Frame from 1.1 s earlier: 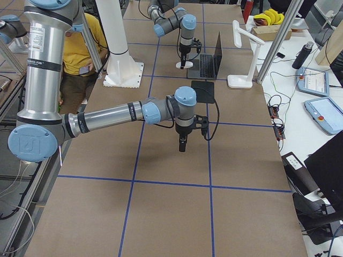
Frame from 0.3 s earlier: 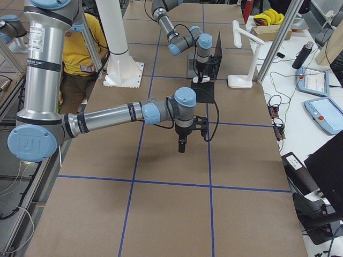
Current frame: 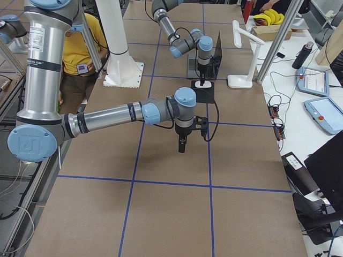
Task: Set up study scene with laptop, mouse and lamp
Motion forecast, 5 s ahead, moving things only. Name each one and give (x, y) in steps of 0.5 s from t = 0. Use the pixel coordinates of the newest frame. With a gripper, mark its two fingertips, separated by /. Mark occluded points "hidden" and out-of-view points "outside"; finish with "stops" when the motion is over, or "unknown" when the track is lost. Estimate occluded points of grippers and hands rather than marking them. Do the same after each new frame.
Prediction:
robot's left gripper: (201, 80)/(201, 86) (201, 78)/(201, 86) (198, 67)/(198, 75) (197, 42)/(194, 49) (202, 18)/(198, 24) outside/(193, 3) outside outside stops
robot's right gripper: (184, 137)/(182, 152) (184, 137)/(182, 152) (183, 137)/(182, 152) (180, 142)/(179, 158) (169, 157)/(170, 175) (161, 165)/(161, 184) stops

